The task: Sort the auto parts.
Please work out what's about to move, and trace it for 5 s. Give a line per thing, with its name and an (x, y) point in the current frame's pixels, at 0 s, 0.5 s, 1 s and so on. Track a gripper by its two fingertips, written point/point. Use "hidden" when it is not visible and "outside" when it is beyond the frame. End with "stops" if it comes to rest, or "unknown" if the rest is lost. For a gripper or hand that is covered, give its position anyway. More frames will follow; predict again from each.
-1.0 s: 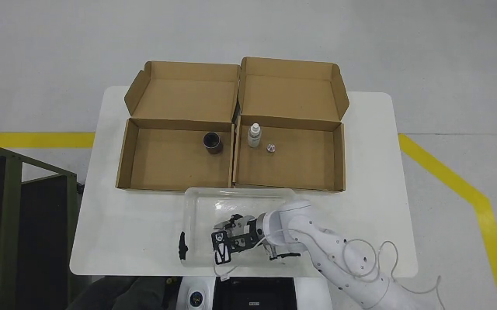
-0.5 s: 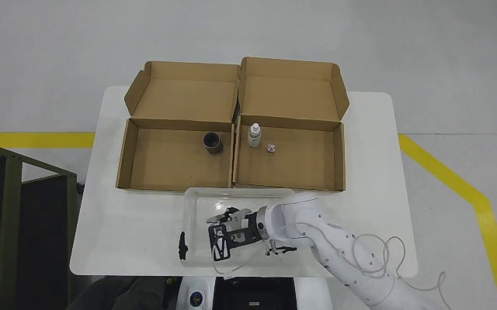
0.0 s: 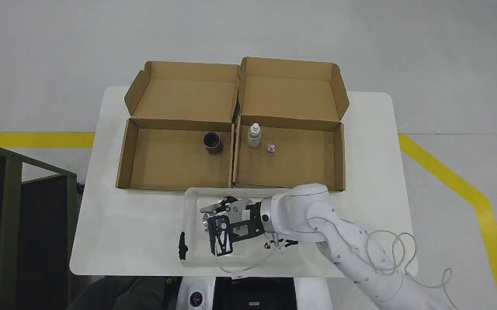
silver metal bushing: (208, 220) (205, 208) (203, 196) hidden hidden hidden hidden hidden (210, 169) hidden (210, 169)
robot's right gripper: (206, 229)/(204, 211) (200, 220)/(199, 200) (198, 206)/(198, 187) (197, 192)/(197, 173) (195, 178)/(196, 160) (194, 172)/(195, 156) (197, 176)/(199, 161) (202, 176)/(203, 162) (204, 179)/(205, 159) (191, 173)/(193, 149) (195, 171)/(199, 137)

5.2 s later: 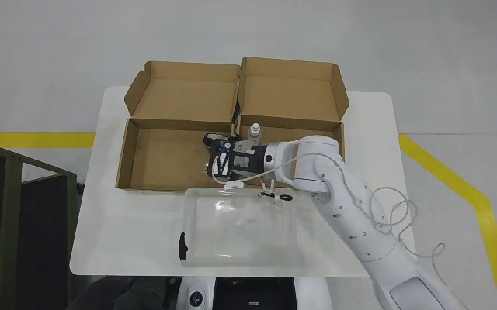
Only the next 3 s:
robot's right gripper: (206, 175)/(212, 137) (248, 175)/(263, 137) (290, 172)/(314, 138) (325, 178)/(357, 146) (340, 189)/(383, 153) (345, 191)/(389, 154) (345, 191)/(389, 154)

